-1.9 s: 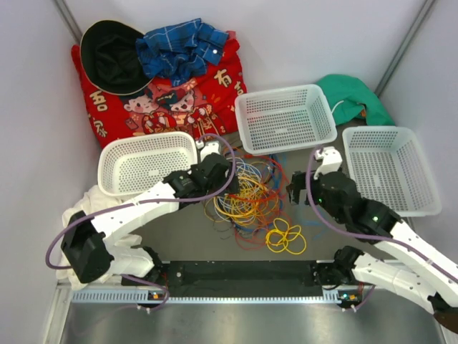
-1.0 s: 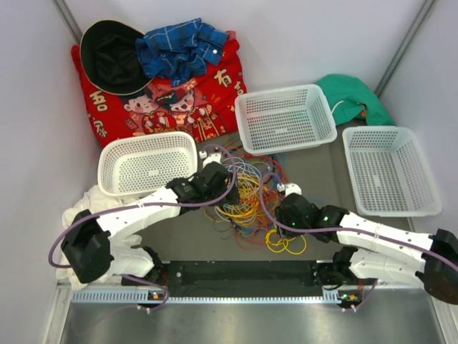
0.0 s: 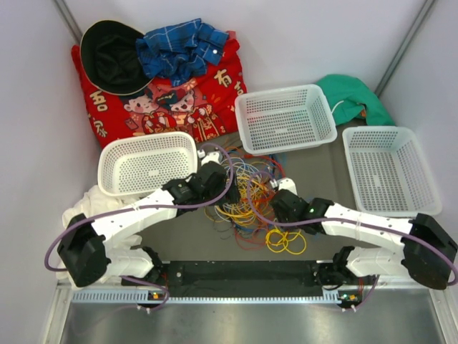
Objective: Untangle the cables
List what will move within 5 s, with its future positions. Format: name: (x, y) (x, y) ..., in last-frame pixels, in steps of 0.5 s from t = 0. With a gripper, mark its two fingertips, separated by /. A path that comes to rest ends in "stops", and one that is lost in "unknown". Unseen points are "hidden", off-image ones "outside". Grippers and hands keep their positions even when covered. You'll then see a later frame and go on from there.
short coiled yellow cable: (286, 238) (285, 167) (287, 144) (294, 143) (273, 131) stops
thin yellow wire: (247, 195) (247, 195) (247, 195) (247, 195) (247, 195) (247, 195) (243, 192) (241, 188) (242, 189) (251, 190) (259, 189)
thin red wire: (256, 228) (262, 225) (265, 225) (265, 226) (265, 226) (265, 226) (265, 226) (265, 226) (265, 225) stops
robot's left gripper: (216, 198)/(239, 196) (216, 194)/(239, 192) (218, 180)/(239, 179) (215, 183)/(236, 181) (211, 185)/(233, 185) (209, 188)/(232, 188) (206, 198)/(228, 196) (197, 201)/(219, 197) (196, 200)/(219, 196) (201, 183)/(222, 180) (228, 178)/(245, 182)
robot's right gripper: (282, 223)/(290, 220) (282, 168)/(282, 168) (309, 139)/(309, 139) (315, 123)/(315, 123) (288, 88)/(307, 95) (260, 151)/(280, 149) (243, 214)/(259, 206) (246, 209)/(254, 206) (258, 207)/(258, 207) (268, 178)/(268, 178) (268, 175)/(268, 175)

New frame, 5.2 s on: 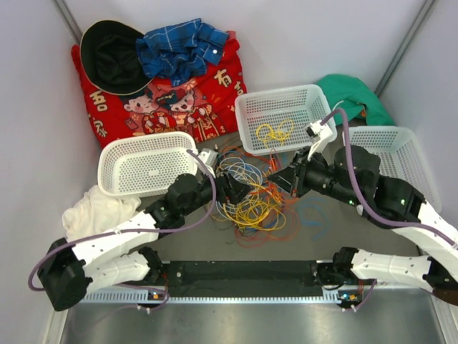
thin yellow wire: (262, 188) (268, 181) (269, 181) (257, 167) (241, 135) (235, 95) (224, 80) (240, 77) (256, 69) (258, 49) (260, 38)
robot's left gripper: (236, 181)/(252, 186) (240, 186)/(256, 197) (258, 176)/(268, 183) (254, 162)/(254, 162) (243, 118)/(243, 118) (241, 66)/(241, 66) (242, 46)/(242, 46) (257, 54)/(257, 54) (266, 52)/(266, 52) (269, 28)/(269, 28) (266, 1)/(266, 1)
robot's right gripper: (269, 176)/(269, 176) (273, 171)/(273, 171) (274, 172)/(274, 172) (281, 184)/(300, 176) (284, 195)/(307, 189) (278, 201)/(299, 193) (265, 197)/(286, 189) (295, 181)/(317, 175) (308, 180)/(332, 175) (324, 173)/(349, 169) (336, 173)/(361, 170)

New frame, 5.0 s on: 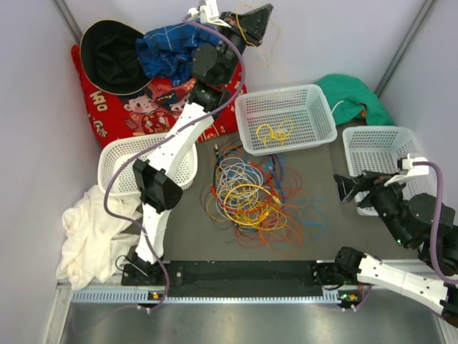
thin yellow wire: (260, 37) (286, 107) (295, 127) (298, 131) stops
thin yellow wire: (240, 204) (240, 204) (240, 204) (240, 204) (239, 205) (237, 206) (237, 208) (247, 194) (247, 195) (241, 181) (235, 163)
robot's left gripper: (268, 5)/(268, 5) (278, 75)/(279, 75) (258, 91)/(279, 87) (225, 141)/(249, 137) (206, 181)/(230, 175) (199, 194)/(222, 188) (193, 194)/(216, 187) (201, 173)/(222, 170) (232, 172)/(246, 177) (256, 186)/(256, 186) (234, 142)/(234, 142)
robot's right gripper: (336, 173)/(362, 170) (333, 173)/(359, 170) (317, 175)/(344, 171) (287, 197)/(310, 189) (256, 217)/(276, 208) (251, 205)/(267, 200) (260, 208)/(260, 208) (263, 177)/(263, 177) (264, 184)/(264, 184) (262, 188)/(270, 184) (268, 186)/(289, 178)

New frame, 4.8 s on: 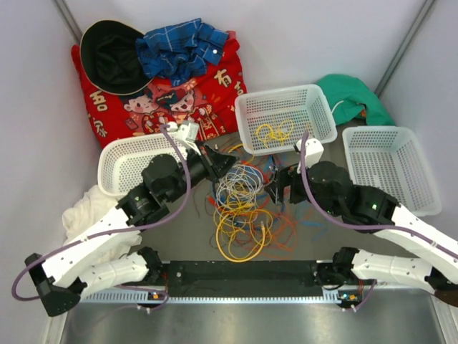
thin yellow wire: (238, 172) (230, 143) (228, 112) (267, 93) (264, 64) (277, 91) (278, 128) stops
thin red wire: (269, 221) (269, 221) (269, 221) (273, 215) (275, 214) (276, 214) (276, 214) (276, 214) (275, 211) (275, 189) (274, 168)
robot's left gripper: (240, 157)/(240, 157) (229, 119)/(229, 119) (223, 63)/(223, 63) (254, 40)/(254, 40) (256, 21)/(256, 21) (276, 64)/(276, 64) (258, 101)/(277, 96) (233, 139)/(255, 135) (204, 182)/(226, 176) (195, 190)/(217, 183) (191, 167)/(211, 165)
robot's right gripper: (266, 186)/(288, 178) (267, 188)/(287, 181) (267, 186)/(287, 178) (291, 180)/(312, 174) (309, 176)/(332, 171) (304, 179)/(328, 173) (306, 178)/(331, 173) (282, 206)/(304, 199) (270, 217)/(291, 212) (273, 211)/(273, 211) (272, 145)/(272, 145)

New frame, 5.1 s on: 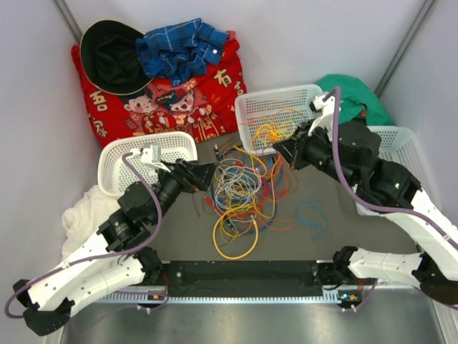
thin red wire: (273, 162) (272, 171) (271, 172) (272, 181) (266, 184) (255, 176) (255, 174) (266, 165) (300, 144) (319, 134) (314, 138)
robot's left gripper: (199, 161)/(218, 162) (230, 171)/(245, 177) (248, 172)/(260, 181) (270, 171)/(278, 179) (244, 144)/(244, 144) (221, 118)/(221, 118) (225, 120)/(225, 120) (220, 122)/(222, 122) (189, 157)/(216, 155) (204, 169)/(228, 169) (253, 161)/(269, 179)
robot's right gripper: (275, 143)/(275, 143) (276, 147)/(276, 147) (275, 150)/(275, 150) (273, 156)/(273, 156) (288, 166)/(308, 158) (275, 175)/(293, 168) (249, 174)/(264, 166) (262, 170)/(262, 170) (330, 103)/(330, 103) (356, 89)/(356, 89) (332, 99)/(332, 99)

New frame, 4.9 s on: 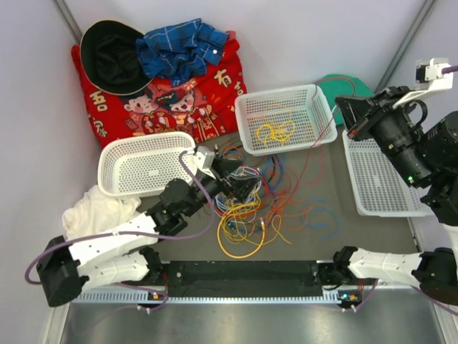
thin red wire: (318, 136) (305, 142) (305, 143) (299, 161) (262, 140) (194, 125) (206, 99) (188, 96) (157, 94) (158, 105) (165, 116)
robot's left gripper: (243, 162)/(260, 176) (276, 161)/(290, 181) (297, 163)/(306, 183) (294, 169)/(294, 169) (246, 84)/(246, 84) (201, 58)/(201, 58) (167, 60)/(167, 60) (158, 67)/(158, 67) (141, 56)/(141, 56) (102, 37)/(102, 37) (86, 48)/(86, 48)
robot's right gripper: (337, 96)/(337, 96) (318, 110)/(318, 110) (319, 113)/(319, 113) (329, 126)/(329, 126) (322, 154)/(347, 147) (299, 173)/(324, 167) (300, 175)/(325, 169) (302, 174)/(328, 168) stops

